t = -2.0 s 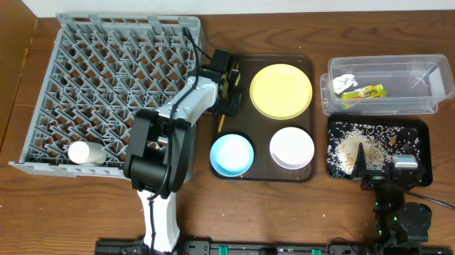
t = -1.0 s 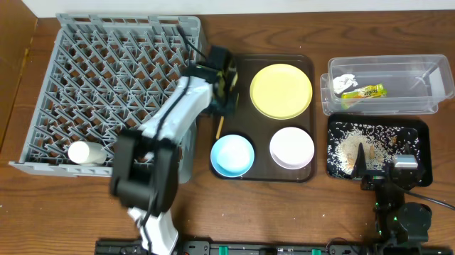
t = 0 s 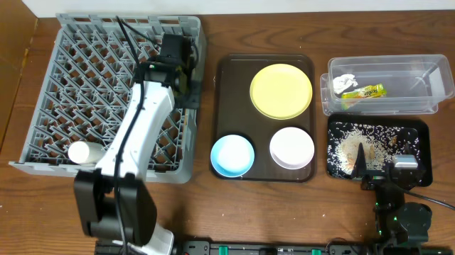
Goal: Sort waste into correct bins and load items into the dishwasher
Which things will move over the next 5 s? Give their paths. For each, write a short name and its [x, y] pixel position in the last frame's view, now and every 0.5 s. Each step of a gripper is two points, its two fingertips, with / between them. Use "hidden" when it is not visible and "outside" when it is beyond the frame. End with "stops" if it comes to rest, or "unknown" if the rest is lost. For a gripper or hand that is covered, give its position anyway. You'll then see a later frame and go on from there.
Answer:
pale pink bowl: [291, 148] [291, 148] [291, 148] [288, 147] [213, 95] hidden [142, 57] [148, 57] [150, 58] [155, 59] [157, 59]
robot's left gripper: [174, 98]/[189, 100] [247, 114]/[263, 118] [269, 142]/[283, 146] [270, 146]/[271, 146] [186, 90]/[187, 90] [124, 61]/[126, 61] [125, 59]/[127, 59] [137, 61]/[138, 61] [135, 57]/[137, 57] [143, 56]/[144, 56] [144, 56]/[145, 56]

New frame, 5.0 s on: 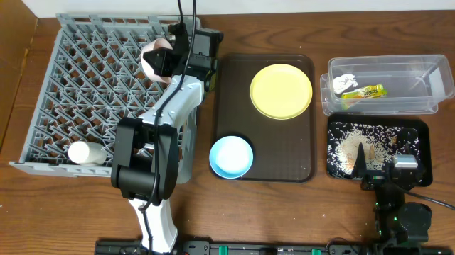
pale pink bowl: [157, 59] [158, 58] [157, 58] [154, 62] [158, 64] [164, 70] [171, 75] [176, 80] stops
light blue bowl: [231, 157] [231, 157] [231, 157] [231, 157] [231, 157] [231, 157] [231, 157] [235, 157] [257, 157] [255, 153] [217, 144]
robot's left gripper: [144, 56]/[145, 56] [145, 54]/[146, 54] [145, 53]/[145, 53] [143, 55]/[144, 55] [151, 54]/[153, 55] [162, 57]/[170, 61] [198, 79]/[218, 84] [213, 138]/[231, 138] [224, 154]/[237, 153] [252, 162]/[262, 162] [233, 145]/[234, 145]

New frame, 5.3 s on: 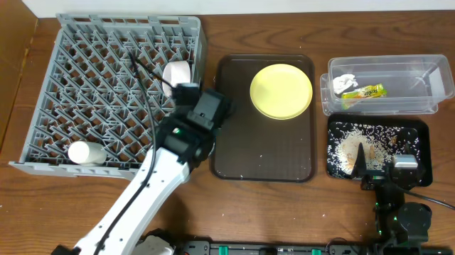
light blue bowl: [195, 138] [132, 109] [140, 113] [156, 118] [164, 125] stops
yellow plate: [281, 91] [281, 91] [281, 91] [281, 91] [281, 91] [281, 91] [281, 91] [280, 96] [280, 102] [264, 89] [244, 72]
robot's left gripper: [172, 119]/[173, 119] [117, 112]/[118, 111] [127, 113]/[128, 113] [138, 112]/[146, 112] [163, 121]/[180, 120] [233, 94]/[251, 92] [253, 111]/[268, 106] [259, 115]/[262, 113] [245, 114]/[253, 109] [256, 111]/[257, 111] [230, 100]/[231, 99]

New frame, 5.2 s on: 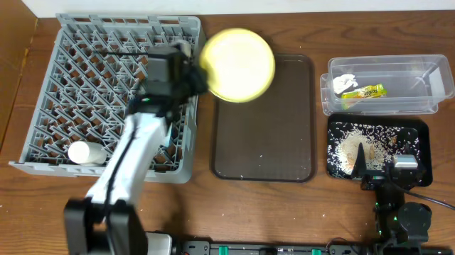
yellow plate: [237, 65] [155, 53] [114, 75] [106, 81] [116, 82] [128, 83] [137, 84] stops
robot's left gripper: [203, 72]/[204, 72] [123, 72]/[124, 71] [83, 93]/[84, 92] [73, 94]/[74, 94] [81, 87]/[83, 86] [99, 83]/[100, 83] [106, 92]/[129, 87] [145, 120]/[179, 114] [161, 111]/[196, 111] [175, 109]/[211, 121] [162, 135]/[198, 142]

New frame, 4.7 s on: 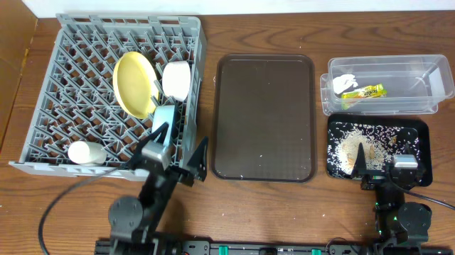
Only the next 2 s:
robot's left gripper: [167, 124]/[204, 136] [165, 139]/[199, 144] [164, 144]/[197, 147] stops

